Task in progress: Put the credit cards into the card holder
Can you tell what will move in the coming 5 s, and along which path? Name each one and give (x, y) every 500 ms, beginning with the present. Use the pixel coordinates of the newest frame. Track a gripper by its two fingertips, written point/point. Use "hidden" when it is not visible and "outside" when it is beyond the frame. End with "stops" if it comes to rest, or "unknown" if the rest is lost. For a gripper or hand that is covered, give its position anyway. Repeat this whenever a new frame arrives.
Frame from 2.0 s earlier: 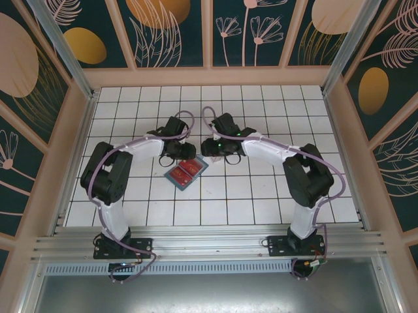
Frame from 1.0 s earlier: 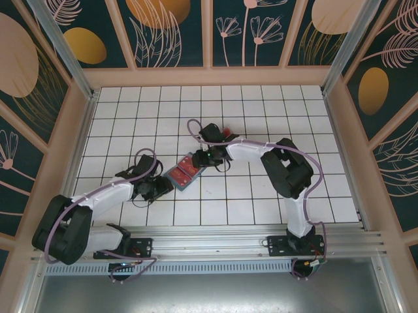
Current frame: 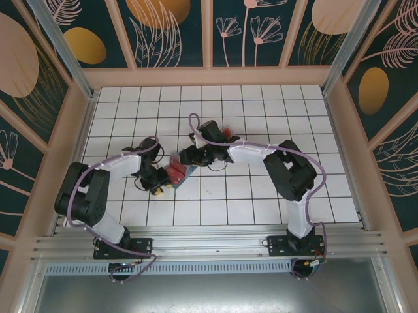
blue card holder: (181, 170) (186, 158) (189, 156) (189, 157) (189, 157) (188, 160) (185, 167) stops
robot's left gripper: (162, 190)/(169, 186) (161, 157)/(167, 154) (154, 147)/(160, 143) (156, 154)/(163, 150) (156, 155)/(163, 151) (156, 152)/(162, 148) (156, 155)/(163, 150) (168, 152)/(175, 148) (184, 146)/(192, 143) (200, 144)/(208, 141) (202, 146)/(210, 143)
robot's right gripper: (180, 162)/(188, 163) (180, 162)/(187, 163) (192, 149)/(201, 149) (178, 158)/(189, 154) (183, 155)/(189, 153) (187, 160)/(189, 160) (189, 161)/(196, 162) (208, 152)/(218, 152) (229, 133)/(241, 132) (229, 137)/(241, 136) (231, 137)/(242, 136)

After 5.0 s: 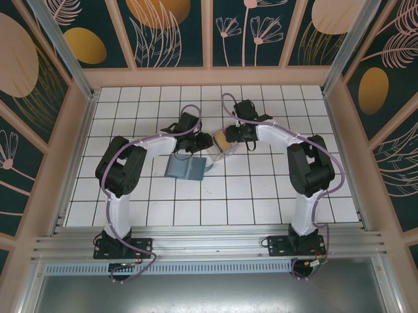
white card with red circles: (229, 136) (230, 135) (230, 135) (231, 135) (231, 135) (231, 135) (231, 134) (232, 131) (234, 126) (230, 118) (228, 114)
robot's left gripper: (202, 146)/(210, 143) (203, 146)/(210, 143) (203, 146)/(210, 143) (203, 146)/(211, 143) (203, 146)/(211, 143) (203, 146)/(211, 143) (203, 146)/(211, 143) (203, 146)/(211, 143) (204, 145)/(212, 141) (217, 127)/(221, 120) (220, 121)/(222, 114)
robot's right gripper: (231, 137)/(242, 136) (233, 134)/(243, 133) (234, 134)/(237, 134) (234, 133)/(237, 133) (234, 132)/(236, 132) (235, 132)/(241, 131) (237, 130)/(237, 130) (235, 125)/(235, 125) (239, 124)/(239, 124) (237, 114)/(237, 114) (235, 113)/(235, 113)

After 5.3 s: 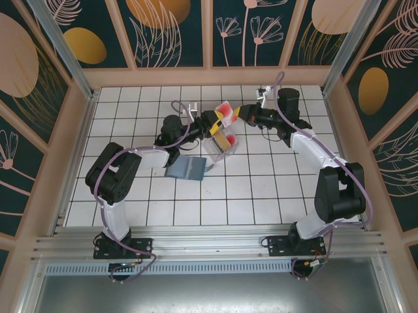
white card with red circles: (227, 113) (226, 116) (229, 122) (229, 125) (222, 137) (199, 161) (194, 167) (191, 167) (187, 165) (183, 164) (181, 162)
robot's left gripper: (221, 122)/(222, 115) (222, 117)/(222, 117) (226, 123)/(226, 122) (217, 127)/(219, 123) (190, 130)/(194, 126) (167, 150)/(175, 145) (164, 167)/(171, 164) (168, 166)/(174, 163) stops
robot's right gripper: (234, 112)/(235, 112) (233, 116)/(235, 118) (232, 119)/(234, 122) (233, 122)/(233, 122) (227, 134)/(227, 134) (200, 161)/(200, 161) (197, 166)/(197, 166) (194, 165)/(195, 165) (196, 162)/(196, 162) (193, 162)/(193, 162) (184, 161)/(184, 161)

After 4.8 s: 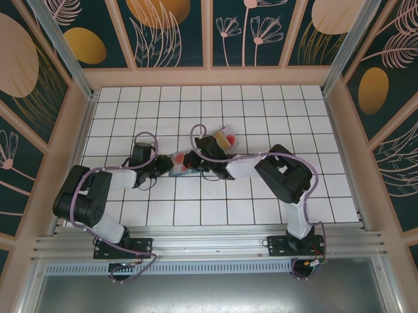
robot's left gripper: (169, 166)/(172, 164) (169, 167)/(173, 165) (169, 167)/(173, 165) (169, 167)/(173, 165) (169, 167)/(173, 165) (169, 167)/(173, 165) (170, 167)/(173, 165) (163, 172)/(169, 168) (154, 169)/(161, 165) (174, 154)/(179, 152) (182, 161)/(188, 160)
robot's right gripper: (184, 161)/(184, 161) (186, 159)/(193, 160) (209, 152)/(217, 153) (203, 152)/(212, 152) (199, 151)/(209, 151) (202, 151)/(207, 151) (191, 153)/(191, 153) (175, 163)/(175, 163) (171, 162)/(178, 162) (189, 137)/(197, 138) (205, 160)/(214, 162)

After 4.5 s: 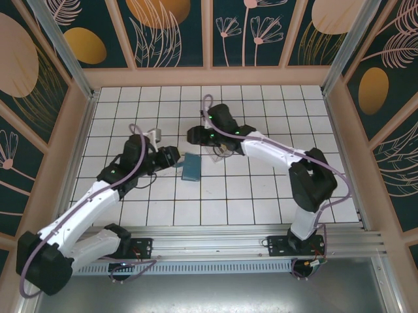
blue card holder: (191, 167) (191, 167) (190, 167) (189, 165) (188, 164) hidden (203, 180) (200, 177) stops
robot's left gripper: (173, 154)/(179, 152) (182, 161)/(189, 159) (179, 167)/(184, 166) (179, 167)/(182, 166) (158, 167)/(168, 162) (155, 165)/(165, 160) (153, 172)/(162, 167) (170, 171)/(177, 167) (186, 169)/(192, 167) stops
robot's right gripper: (188, 137)/(196, 138) (205, 160)/(214, 162) (196, 170)/(205, 172) (188, 169)/(193, 171) (197, 160)/(200, 160) (218, 177)/(221, 175) (194, 181)/(203, 175) (208, 153)/(218, 152) (216, 165)/(221, 166) (217, 168)/(222, 168) (219, 171)/(222, 171)

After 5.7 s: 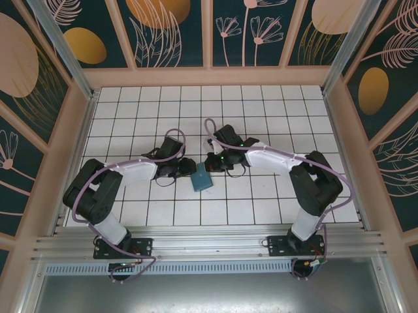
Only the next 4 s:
robot's left gripper: (188, 171)/(194, 169) (188, 171)/(195, 169) (191, 169)/(193, 168) (192, 168)/(192, 168) (192, 169)/(192, 168) (191, 169)/(192, 169) (191, 169)/(191, 168) (184, 169)/(191, 167) (145, 148)/(161, 139)
robot's right gripper: (207, 169)/(207, 169) (205, 175)/(205, 175) (202, 176)/(202, 176) (201, 177)/(201, 177) (200, 176)/(200, 176) (199, 177)/(199, 177) (198, 177)/(198, 177) (199, 162)/(206, 160) (254, 129)/(266, 130)

